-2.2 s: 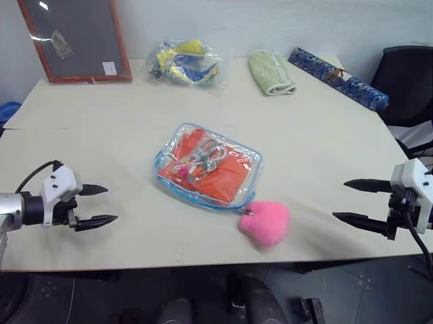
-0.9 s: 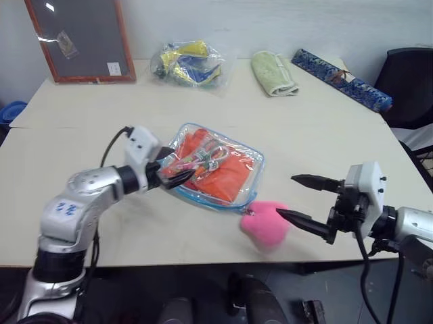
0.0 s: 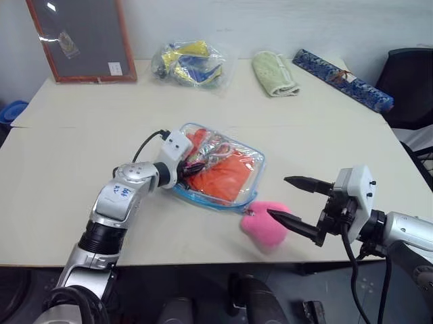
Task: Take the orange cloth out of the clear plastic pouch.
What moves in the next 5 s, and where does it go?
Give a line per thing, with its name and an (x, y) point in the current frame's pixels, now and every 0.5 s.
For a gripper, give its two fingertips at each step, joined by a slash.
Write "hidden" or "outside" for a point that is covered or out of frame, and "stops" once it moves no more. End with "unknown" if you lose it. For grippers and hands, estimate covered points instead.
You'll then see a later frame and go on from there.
small bag of colorful items: (203, 158) (119, 141) (72, 165) (68, 167) hidden (68, 167) stops
clear pouch with blue trim: (209, 168) (209, 168) (209, 168) (209, 168) (211, 168) (214, 166) (219, 166) (224, 170) stops
orange cloth: (206, 167) (206, 167) (206, 167) (206, 167) (208, 166) (212, 164) (217, 164) (220, 168) stops
pink plush heart keychain: (265, 223) (265, 223) (265, 223) (265, 223) (266, 223) (269, 222) (271, 224) stops
left gripper: (195, 159)/(206, 164) (120, 147)/(124, 151) (68, 161)/(84, 169) (95, 153)/(113, 174) (167, 164)/(161, 188) (178, 172)/(174, 183) (184, 184)/(186, 190) (190, 186)/(193, 198) (189, 182)/(191, 203) (194, 180)/(195, 203) (202, 178)/(203, 202)
right gripper: (283, 178)/(267, 210) (265, 178)/(254, 213) (256, 176)/(248, 212) (260, 176)/(250, 211) (267, 180)/(254, 214) (272, 185)/(258, 219) (276, 186)/(261, 219) (289, 198)/(271, 225) (297, 222)/(282, 240) (300, 228)/(290, 239) (303, 221)/(297, 231)

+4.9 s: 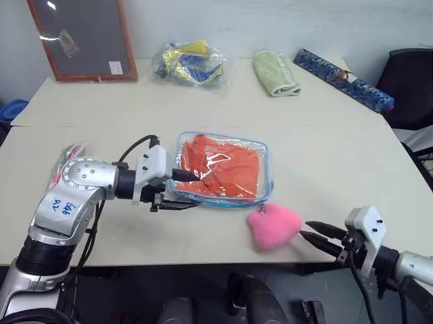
clear pouch with blue trim: (223, 169) (223, 169) (223, 169) (223, 169) (223, 169) (223, 169) (221, 167) (219, 164) (216, 162) (224, 159) (236, 164)
orange cloth: (219, 168) (219, 168) (219, 168) (219, 168) (219, 168) (219, 168) (218, 165) (217, 162) (215, 160) (222, 158) (233, 162)
pink plush heart keychain: (273, 225) (269, 227) (255, 227) (247, 226) (249, 226) (254, 223) (254, 220) (254, 217) (253, 215) (227, 208) (171, 200)
left gripper: (200, 179)/(202, 202) (207, 176)/(208, 200) (208, 176)/(209, 200) (225, 189)/(223, 212) (241, 220)/(235, 239) (241, 217)/(239, 225) (240, 214)/(239, 222) (239, 211)/(239, 220) (238, 209)/(238, 218) (212, 201)/(213, 210) (156, 194)/(159, 202)
right gripper: (305, 222)/(298, 232) (293, 217)/(290, 228) (276, 225)/(272, 230) (265, 224)/(260, 232) (268, 214)/(259, 234) (281, 185)/(272, 205) (274, 184)/(269, 198) (267, 182)/(266, 191) (262, 181)/(262, 186) (269, 182)/(270, 185) (284, 187)/(285, 190)

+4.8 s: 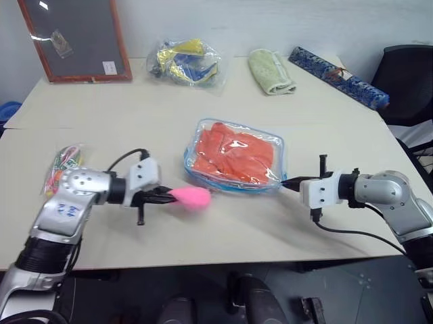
clear pouch with blue trim: (235, 157) (237, 174) (234, 174) (236, 174) (237, 174) (237, 174) (240, 174) (249, 179) stops
orange cloth: (233, 155) (232, 173) (230, 172) (232, 172) (233, 172) (233, 172) (236, 173) (244, 176) (244, 174) stops
pink plush heart keychain: (189, 197) (143, 204) (155, 202) (156, 194) (158, 186) (159, 186) (163, 188) (181, 202) (183, 203) (186, 204) (189, 205)
left gripper: (176, 192)/(177, 199) (127, 198)/(131, 206) (132, 189)/(139, 209) (172, 181)/(173, 206) (211, 173)/(206, 204) (210, 184)/(206, 205) (208, 184)/(208, 188) (225, 183)/(227, 188) (227, 182)/(229, 187) (230, 182)/(232, 187) (231, 180)/(233, 185)
right gripper: (280, 182)/(281, 184) (290, 195)/(290, 198) (292, 183)/(290, 213) (288, 191)/(279, 220) (283, 198)/(269, 227) (285, 208)/(271, 238) (283, 205)/(269, 236) (265, 199)/(258, 220) (261, 192)/(251, 208) (258, 189)/(249, 202) (247, 186)/(243, 192)

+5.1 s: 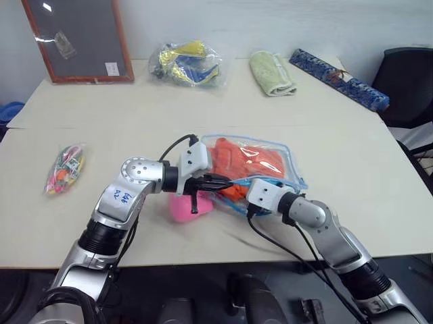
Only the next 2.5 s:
clear pouch with blue trim: (250, 176) (252, 173) (252, 163) (231, 155) (236, 170) (237, 173)
orange cloth: (244, 171) (250, 184) (249, 247) (299, 209) (335, 191) (345, 189)
pink plush heart keychain: (189, 205) (187, 200) (187, 191) (186, 195) (181, 213) (180, 217)
left gripper: (231, 180)/(233, 184) (223, 169)/(225, 174) (214, 149)/(216, 153) (204, 159)/(206, 163) (212, 185)/(214, 190) (203, 172)/(209, 198)
right gripper: (245, 186)/(242, 190) (256, 201)/(254, 205) (272, 248)/(271, 252) (312, 219)/(311, 223) (346, 200)/(343, 204) (371, 196)/(348, 214)

